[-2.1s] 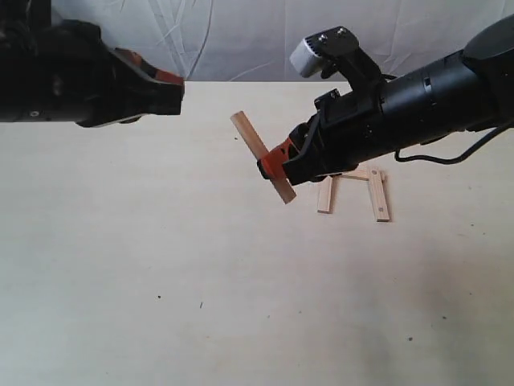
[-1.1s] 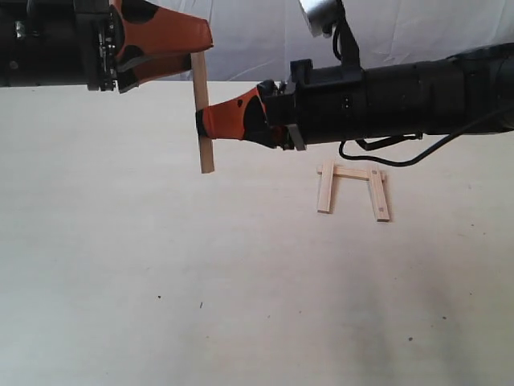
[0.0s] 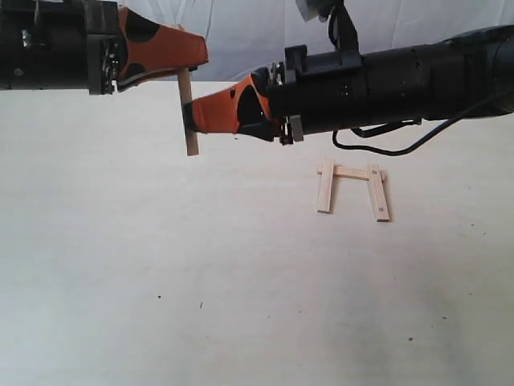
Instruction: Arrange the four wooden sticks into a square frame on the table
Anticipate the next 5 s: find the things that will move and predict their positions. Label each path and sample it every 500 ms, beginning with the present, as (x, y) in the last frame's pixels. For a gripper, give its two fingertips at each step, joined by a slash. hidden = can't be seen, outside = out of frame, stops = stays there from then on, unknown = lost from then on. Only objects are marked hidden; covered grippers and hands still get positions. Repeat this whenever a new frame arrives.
light wooden stick: (186, 90) (160, 125) (167, 123) (186, 127) (234, 174) (283, 233) (293, 298) (291, 309) (290, 309) (290, 308) (293, 303)
robot's left gripper: (201, 59)/(207, 52) (159, 105)/(167, 91) (161, 109)/(169, 94) (166, 106)/(173, 90) (126, 111)/(142, 87) (127, 111)/(143, 87) (130, 111)/(146, 88) stops
robot's right gripper: (184, 113)/(194, 112) (168, 151)/(209, 130) (144, 160)/(179, 126) (182, 139)/(188, 134) (218, 163)/(224, 158) (278, 247)/(282, 245) (290, 305)/(310, 301) (294, 266)/(321, 254) (277, 323)/(303, 293) (265, 334)/(294, 307) (266, 330)/(294, 302)

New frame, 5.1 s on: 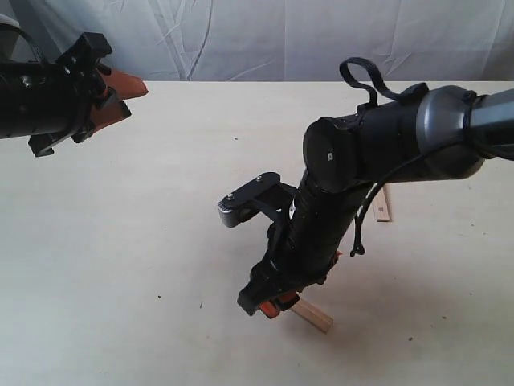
light wooden stick: (293, 302) (293, 302) (293, 295) (292, 280) stops
robot's right gripper: (265, 318)/(293, 290) (268, 327)/(295, 299) (271, 321)/(297, 293) (272, 308)/(296, 278) (268, 297)/(292, 268) (268, 302)/(293, 274) (261, 293)/(288, 266) (264, 298)/(290, 272) (261, 298)/(289, 272) (259, 292)/(287, 266) (258, 294)/(286, 269)

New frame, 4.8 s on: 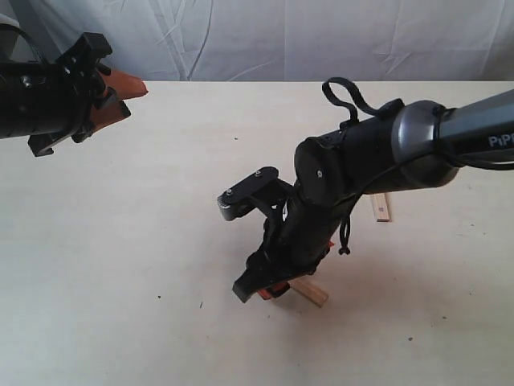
light wooden stick: (291, 280) (288, 273) (288, 275) (287, 277) (285, 280) (284, 282) (284, 283) (284, 283) (284, 284) (281, 273) (257, 219)
robot's left gripper: (133, 109)/(148, 85) (132, 108)/(148, 86) (132, 108)/(148, 85) (132, 108)/(148, 85) (132, 108)/(148, 85) (132, 108)/(148, 85) (132, 108)/(148, 85) (133, 108)/(149, 85) (133, 108)/(149, 85) (133, 108)/(149, 85) (163, 97)/(176, 75)
robot's right gripper: (259, 294)/(287, 269) (260, 289)/(287, 263) (260, 290)/(288, 265) (260, 289)/(287, 264) (254, 290)/(284, 266) (256, 293)/(285, 269) (251, 286)/(282, 265) (250, 295)/(283, 276) (255, 296)/(287, 276) (271, 291)/(284, 281) (241, 201)/(251, 201)

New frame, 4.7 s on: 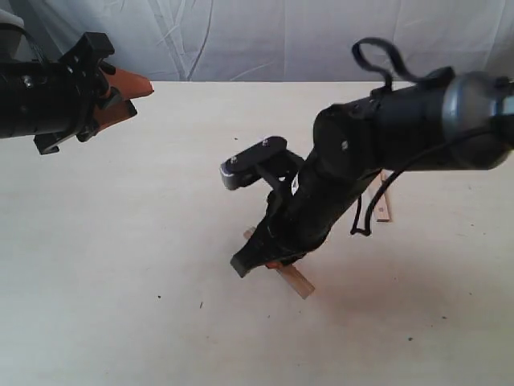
light wooden stick: (279, 263) (242, 190) (208, 134) (186, 137) (173, 135) (174, 133) (170, 133) (150, 146) (183, 201) (250, 251) (272, 244)
robot's left gripper: (137, 108)/(153, 85) (174, 96)/(186, 73) (180, 99)/(192, 70) (184, 100)/(196, 70) (188, 92)/(198, 63) (189, 85)/(194, 72) (184, 85)/(190, 73) (140, 114)/(149, 102) (138, 126)/(147, 113) (145, 131)/(158, 108) (145, 131)/(158, 109)
robot's right gripper: (266, 266)/(279, 256) (210, 139)/(216, 144) (205, 115)/(211, 123) (165, 123)/(173, 131) (163, 121)/(170, 130) (166, 115)/(173, 124) (164, 108)/(180, 129) (202, 152)/(235, 150) (115, 188)/(157, 154) (149, 187)/(186, 159) (248, 250)/(278, 228)

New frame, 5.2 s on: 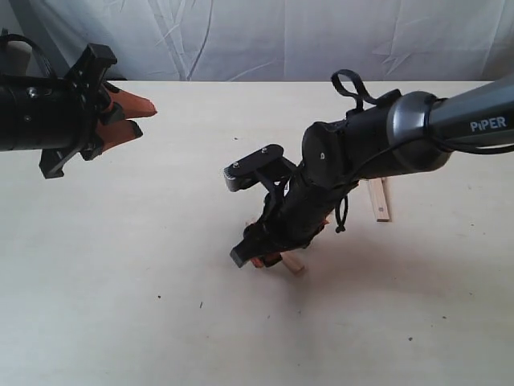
light wooden stick: (273, 246) (252, 181) (230, 115) (200, 115) (177, 127) (166, 128) (150, 125) (134, 121) (144, 115) (170, 107) (197, 100)
robot's left gripper: (145, 130)/(158, 107) (152, 127)/(164, 104) (171, 116)/(188, 81) (178, 105)/(193, 65) (175, 103)/(190, 68) (178, 94)/(183, 80) (161, 90)/(163, 86) (131, 94)/(135, 90) (126, 96)/(129, 90) (131, 101)/(134, 95) (143, 112)/(159, 71)
robot's right gripper: (252, 263)/(282, 242) (244, 234)/(258, 227) (223, 99)/(230, 108) (197, 102)/(203, 114) (167, 120)/(174, 131) (165, 116)/(172, 128) (195, 91)/(208, 116) (265, 156)/(291, 140) (177, 148)/(202, 118) (162, 155)/(169, 143) (196, 131)/(202, 126)

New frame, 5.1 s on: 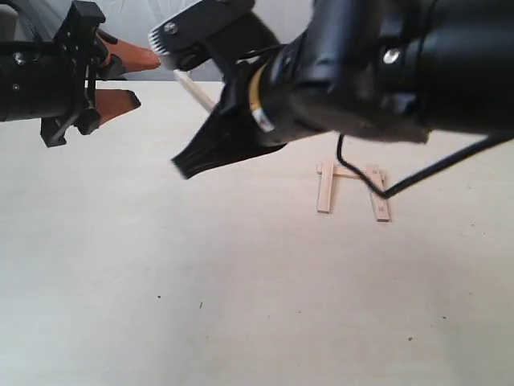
light wooden stick: (202, 98) (204, 113) (206, 117) (202, 110) (192, 91) (168, 98) (159, 111) (145, 136) (141, 155) (142, 159) (151, 163)
robot's left gripper: (143, 100)/(160, 60) (156, 115)/(179, 86) (179, 118)/(196, 90) (179, 99)/(179, 99) (168, 109)/(185, 84) (171, 85)/(182, 62) (175, 69)/(178, 60) (158, 107)/(160, 104) (157, 123)/(159, 120) (158, 125)/(161, 122) (147, 122)/(159, 106)
robot's right gripper: (229, 131)/(235, 127) (233, 141)/(237, 141) (237, 139)/(240, 140) (229, 132)/(232, 134) (220, 114)/(223, 117) (188, 124)/(191, 127) (183, 135)/(188, 139) (167, 130)/(195, 132) (123, 157)/(169, 143) (121, 160)/(159, 152) (128, 167)/(146, 163)

